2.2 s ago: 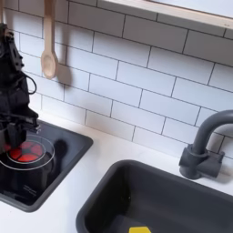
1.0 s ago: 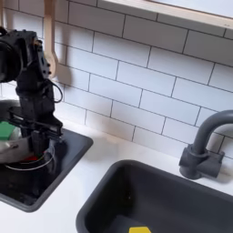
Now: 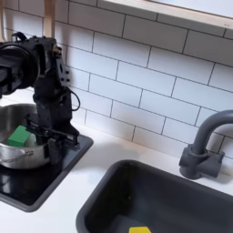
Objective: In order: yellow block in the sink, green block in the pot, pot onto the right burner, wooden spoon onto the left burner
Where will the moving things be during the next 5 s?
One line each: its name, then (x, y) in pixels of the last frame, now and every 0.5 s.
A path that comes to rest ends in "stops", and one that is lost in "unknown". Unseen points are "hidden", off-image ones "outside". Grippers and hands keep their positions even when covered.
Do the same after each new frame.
gripper: (54, 152) (53, 146) (47, 113) (30, 86) outside outside outside outside outside outside outside

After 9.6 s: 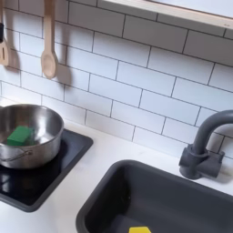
gripper: outside outside (16, 49) (28, 52) (33, 51) (37, 41) (39, 39) (41, 36) (41, 33) (41, 31) (41, 29)

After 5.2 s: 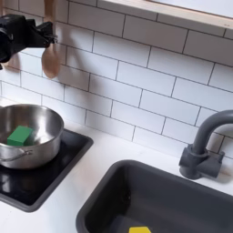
wooden spoon: (50, 39) (49, 39) (49, 39) (50, 39) (52, 39) (52, 39) (44, 39) (33, 38) (25, 52) (20, 65) (16, 80)
gripper: (41, 29) (41, 28) (45, 30) (48, 29) (52, 29) (52, 29) (50, 22) (36, 17) (24, 38) (20, 53) (9, 76)

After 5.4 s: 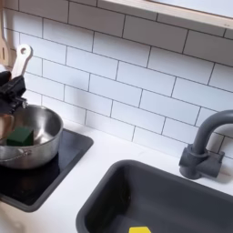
steel pot: (26, 136) (23, 135) (21, 135) (19, 136) stops
green block: (20, 137) (15, 136) (13, 136) (11, 137) (9, 138) stops
wooden spoon: (12, 93) (9, 80) (22, 80) (36, 88) (27, 83) (13, 69) (26, 74) (35, 89) (24, 80) (13, 72) (13, 56)
gripper: (10, 83) (5, 71) (21, 69) (46, 84) (19, 76) (8, 59) (24, 66) (38, 81) (21, 77) (9, 64) (11, 47)

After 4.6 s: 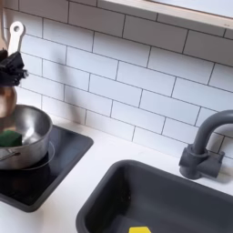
wooden spoon: (11, 70) (13, 54) (22, 44) (31, 40) (35, 37) (38, 36) (39, 42) (40, 51) (28, 52) (3, 37) (1, 7)
gripper: (10, 60) (11, 43) (21, 34) (31, 28) (37, 23) (38, 22) (39, 30) (40, 45) (36, 47) outside outside

